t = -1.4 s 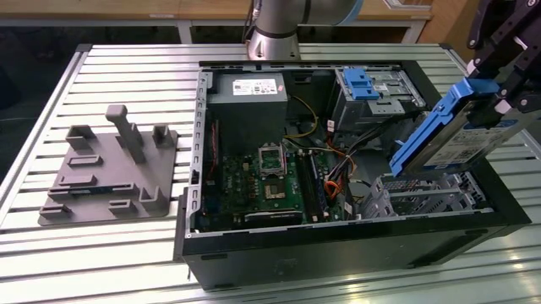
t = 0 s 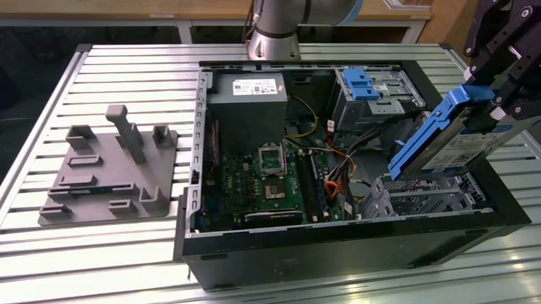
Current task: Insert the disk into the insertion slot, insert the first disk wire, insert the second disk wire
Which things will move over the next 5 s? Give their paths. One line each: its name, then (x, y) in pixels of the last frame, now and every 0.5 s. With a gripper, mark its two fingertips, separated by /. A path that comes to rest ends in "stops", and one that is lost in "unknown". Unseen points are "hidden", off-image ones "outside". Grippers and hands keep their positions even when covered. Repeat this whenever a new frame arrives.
hard disk in blue caddy: (458, 134) (457, 135) (456, 136) (455, 137) (454, 137) (453, 138) (452, 140) (452, 141) (451, 142) (449, 143) (447, 145)
gripper: (460, 104)/(473, 123) (459, 105)/(472, 124) (458, 106)/(471, 125) (458, 107)/(471, 127) (457, 109)/(470, 128) (456, 110)/(468, 129) (455, 111)/(468, 130) (455, 112)/(468, 132) (454, 114)/(466, 134) (452, 117)/(464, 136) (451, 119)/(463, 138)

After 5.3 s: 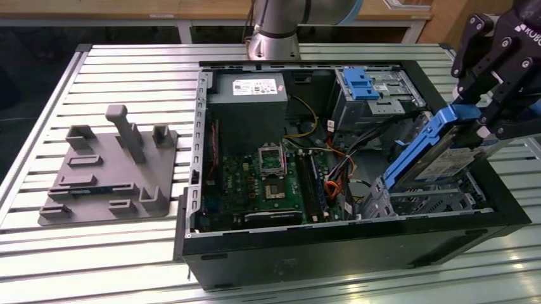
hard disk in blue caddy: (446, 146) (446, 147) (446, 148) (446, 148) (445, 148) (446, 148) (446, 147) (448, 144) (451, 141) (455, 138) (456, 137)
gripper: (450, 120)/(462, 139) (448, 123)/(460, 142) (446, 127)/(457, 146) (444, 126)/(455, 145) (444, 122)/(456, 141) (446, 123)/(457, 142) (447, 121)/(458, 140) (448, 119)/(459, 137) (452, 118)/(463, 136) (456, 113)/(468, 131) (459, 109)/(472, 128)

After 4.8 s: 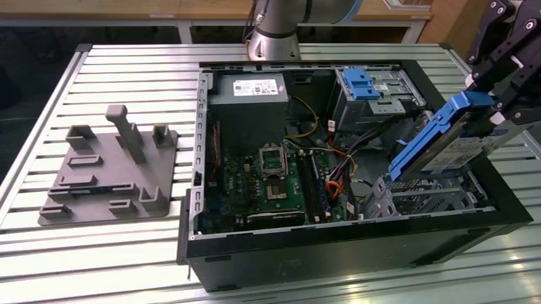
hard disk in blue caddy: (456, 136) (455, 138) (454, 139) (453, 141) (451, 143) (449, 145) (448, 148) (439, 160) (428, 174) (417, 187) (408, 199)
gripper: (459, 109)/(471, 128) (460, 111)/(472, 130) (458, 113)/(471, 131) (456, 114)/(468, 133) (454, 116)/(466, 135) (452, 119)/(464, 137) (449, 122)/(461, 141) (446, 127)/(457, 145) (442, 133)/(453, 151) (438, 138)/(449, 156) (434, 138)/(449, 162)

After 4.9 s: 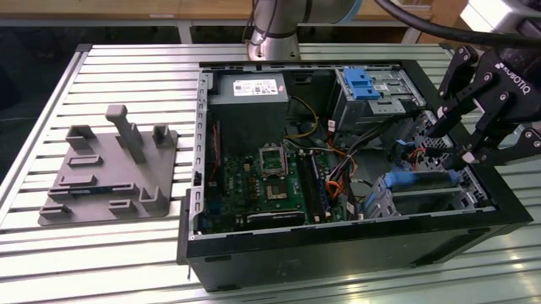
gripper: (435, 139)/(448, 161) (434, 136)/(449, 164) (434, 136)/(449, 163) (434, 136)/(449, 163) (434, 136)/(449, 163) (434, 135)/(450, 160) (431, 130)/(447, 154) (423, 119)/(437, 141) (422, 117)/(437, 138) (429, 125)/(445, 145) (428, 126)/(442, 147)

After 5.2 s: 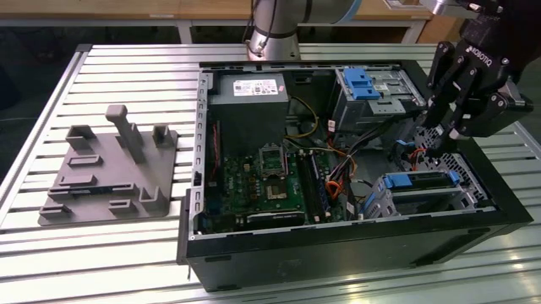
gripper: (428, 127)/(442, 147) (433, 128)/(447, 147) (439, 133)/(454, 151) (440, 137)/(456, 155) (438, 139)/(457, 157) (438, 138)/(455, 155) (439, 141)/(456, 158) (439, 143)/(452, 156) (437, 142)/(446, 153) (434, 144)/(443, 154) (432, 145)/(440, 155)

